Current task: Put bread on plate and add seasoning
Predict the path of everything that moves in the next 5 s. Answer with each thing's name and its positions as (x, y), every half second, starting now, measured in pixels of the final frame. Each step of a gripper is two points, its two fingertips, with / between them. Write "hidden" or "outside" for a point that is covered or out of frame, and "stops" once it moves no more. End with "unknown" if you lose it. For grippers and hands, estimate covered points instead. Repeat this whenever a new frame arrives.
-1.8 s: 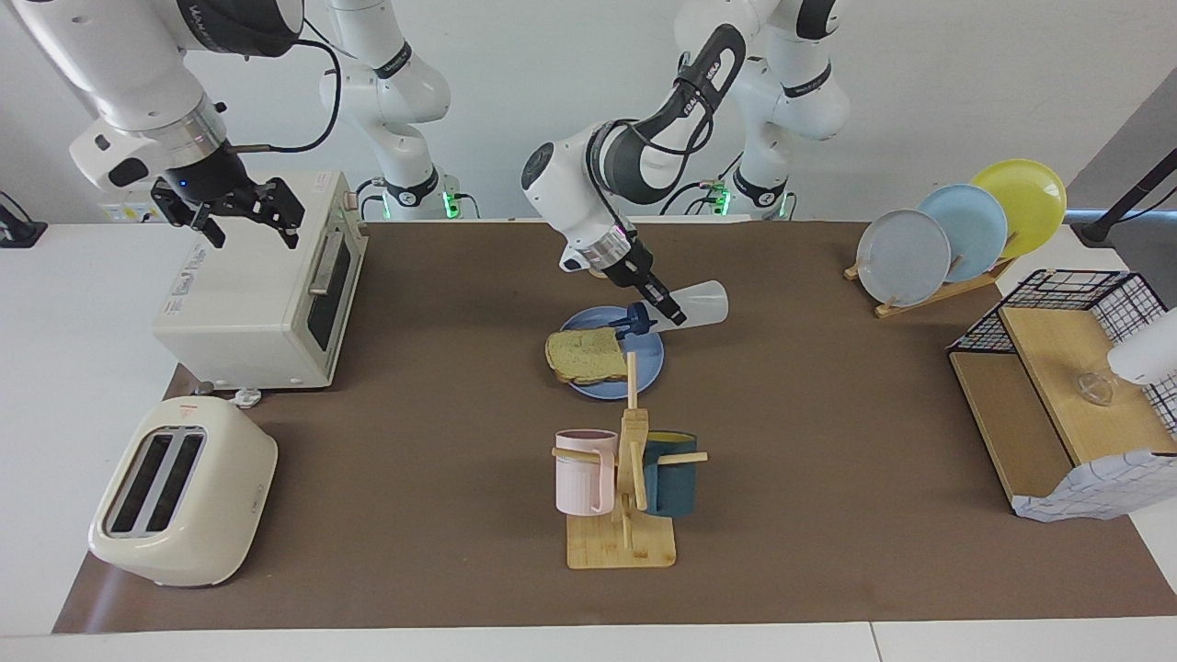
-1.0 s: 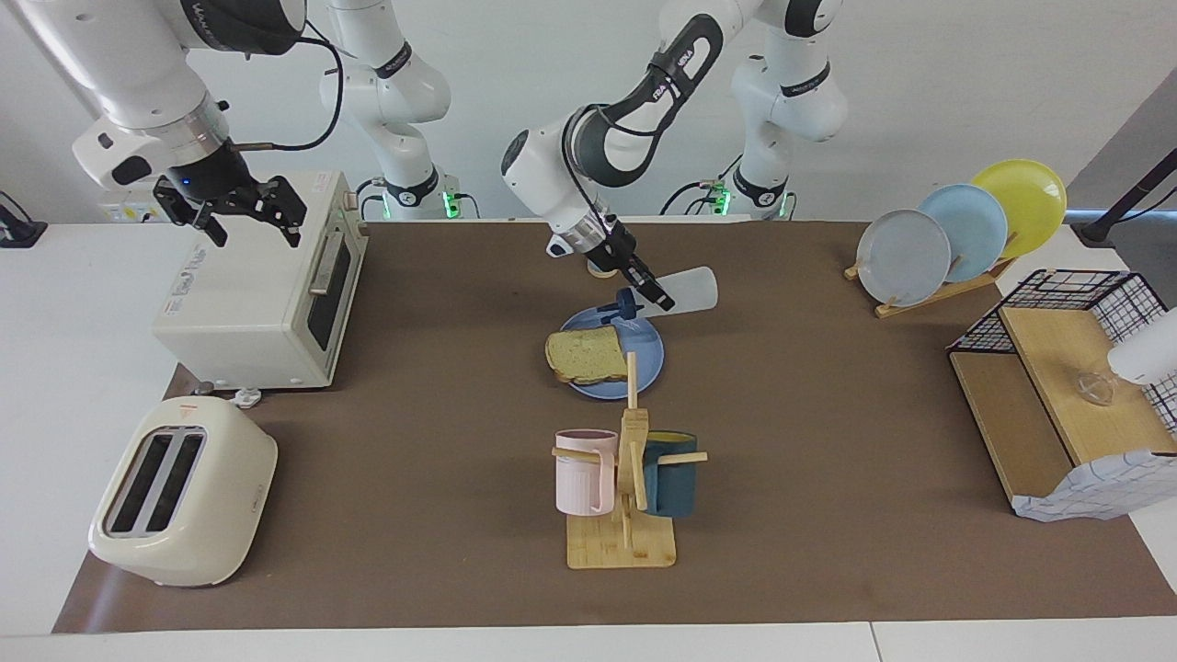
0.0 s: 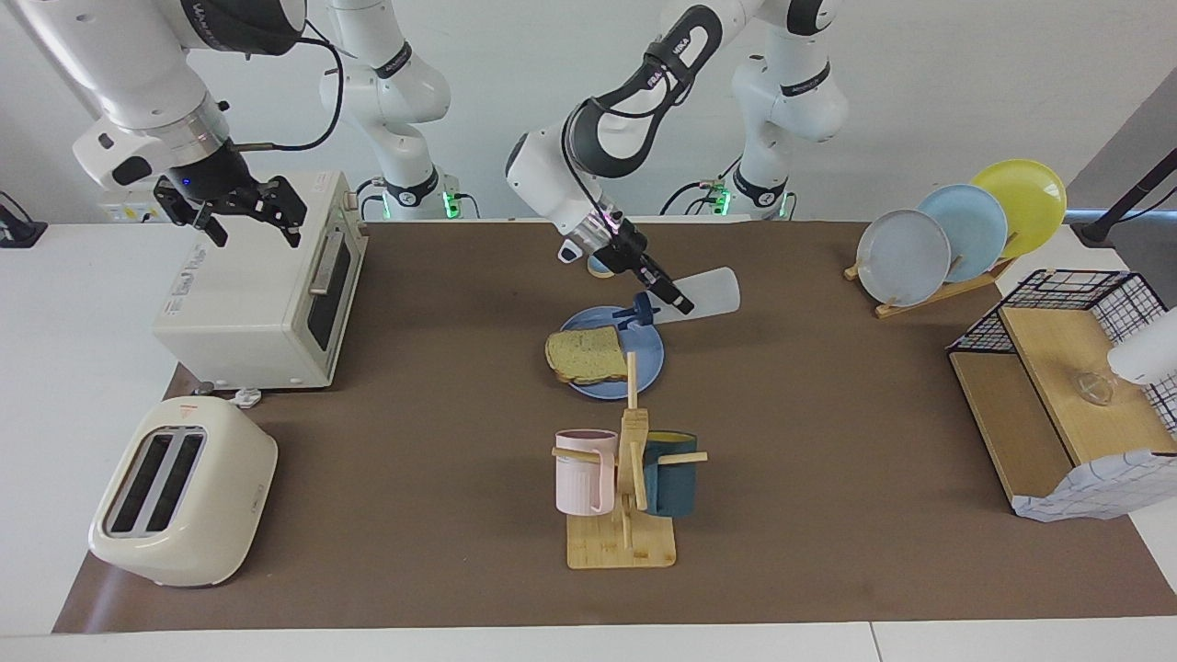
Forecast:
translucent seasoning bottle with blue cap: (688, 298) (720, 320) (683, 303) (648, 278) (676, 284) (706, 296) (681, 286) (682, 290) (717, 318) (738, 334) (755, 330)
robot's left gripper: (685, 301)/(691, 308) (720, 326)/(728, 333) (683, 309)/(687, 316) (642, 277)/(642, 283) (673, 288)/(677, 295) (709, 302)/(715, 309) (677, 290)/(681, 297) (666, 282)/(669, 289) (719, 325)/(726, 333) (746, 348)/(757, 355) (764, 331)/(780, 336)

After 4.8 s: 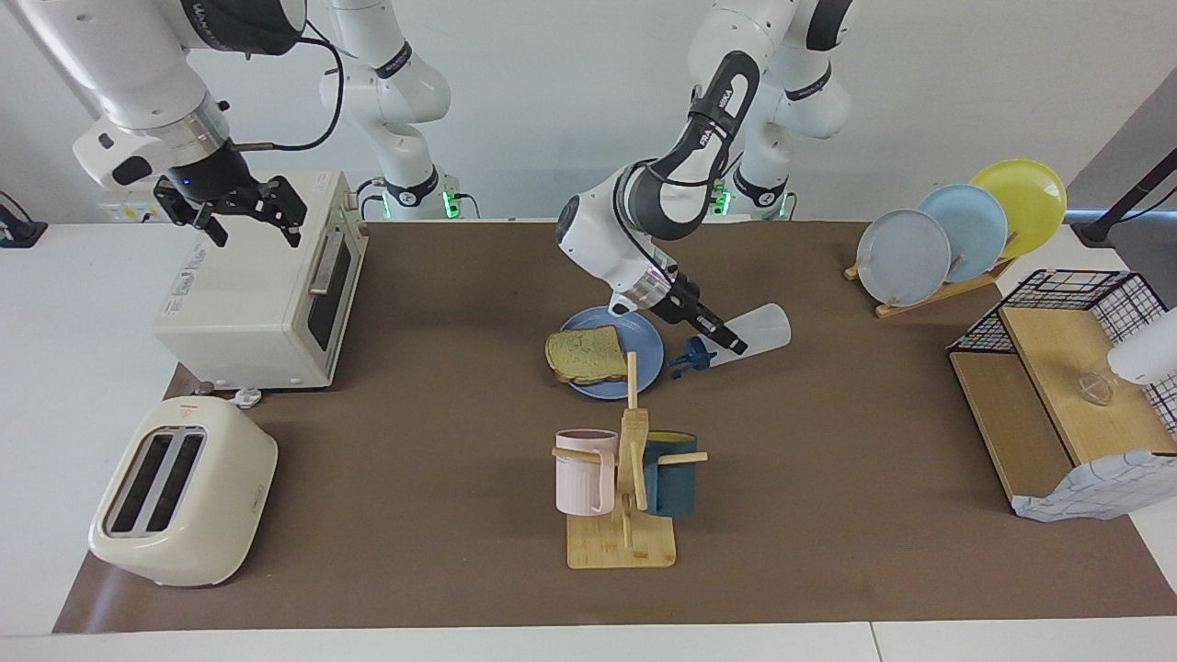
translucent seasoning bottle with blue cap: (741, 336) (773, 321) (796, 290) (796, 284) (796, 298) (805, 316) (800, 336) (796, 366) (795, 381) (790, 400) (786, 419)
robot's left gripper: (763, 344)/(778, 350) (771, 318)/(790, 323) (797, 285)/(820, 289) (782, 287)/(806, 289) (793, 300)/(817, 302) (799, 321)/(822, 323) (790, 340)/(812, 342) (790, 374)/(812, 376) (784, 400)/(805, 402) (784, 414)/(805, 416) (777, 431)/(797, 433)

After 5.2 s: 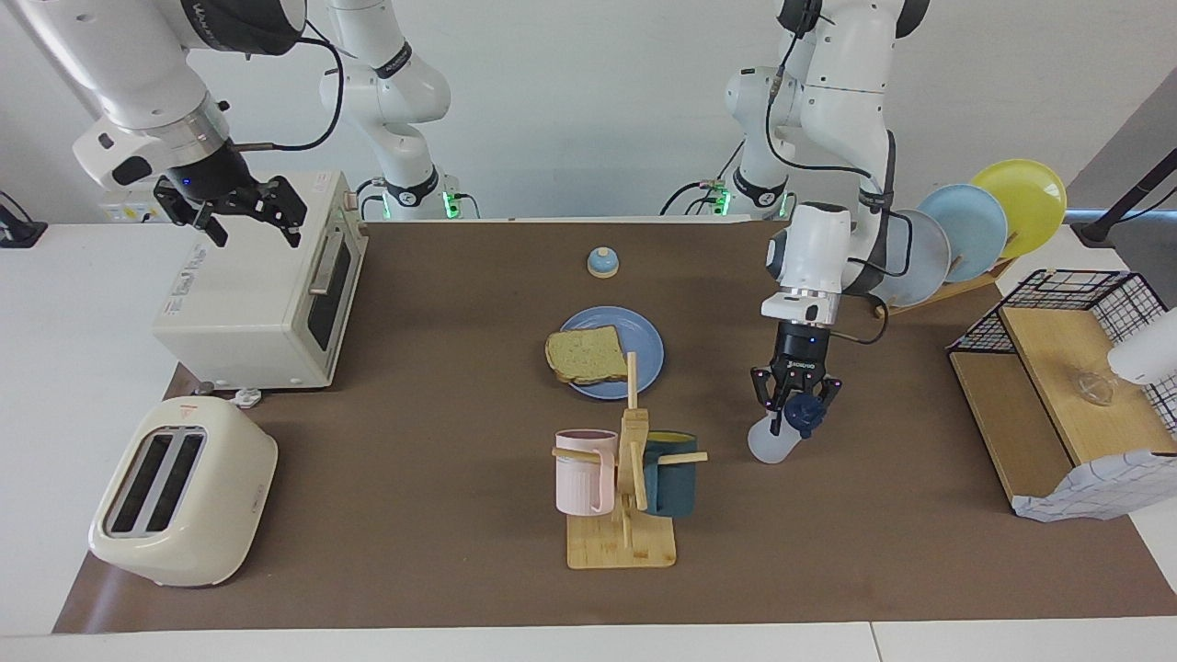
robot's left gripper: (781, 434)/(801, 436) (782, 435)/(802, 437) (768, 427)/(822, 432) (769, 426)/(823, 431) (764, 418)/(816, 423) (767, 400)/(819, 404) (787, 343)/(842, 349) (820, 276)/(880, 283) (850, 216)/(913, 222) (873, 188)/(936, 192) (866, 201)/(929, 205)

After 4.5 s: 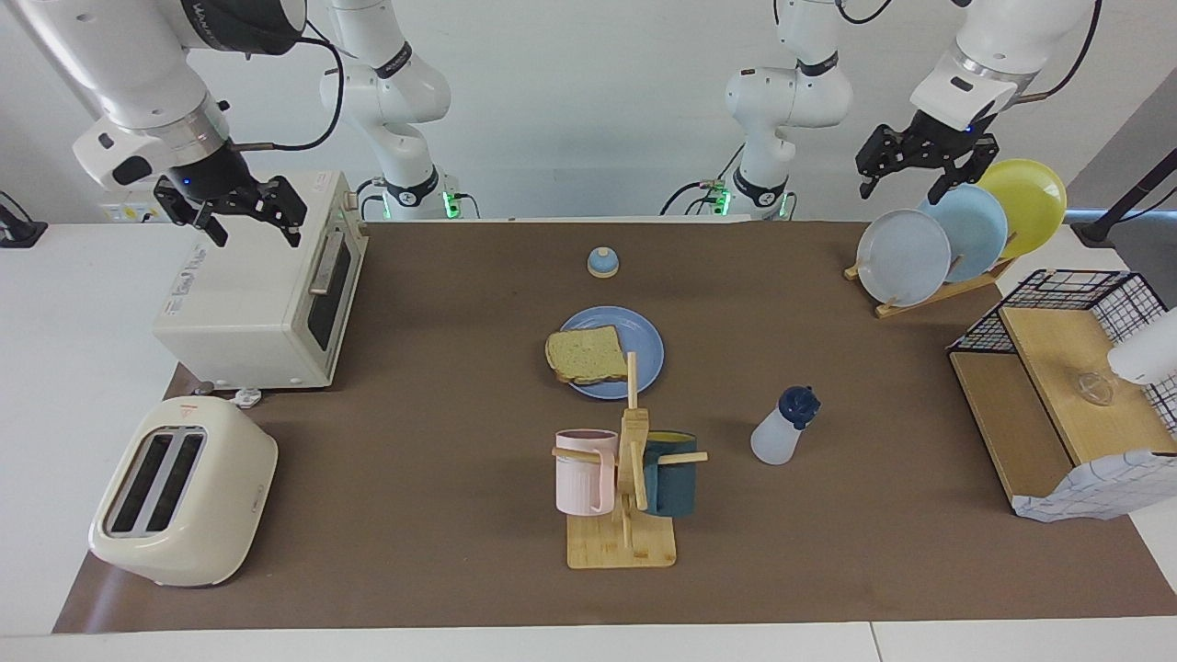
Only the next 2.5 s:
robot's left gripper: (874, 188)/(937, 192) (866, 201)/(929, 205) (867, 200)/(930, 203) (864, 205)/(926, 206) (869, 225)/(933, 225) (869, 228)/(932, 229)

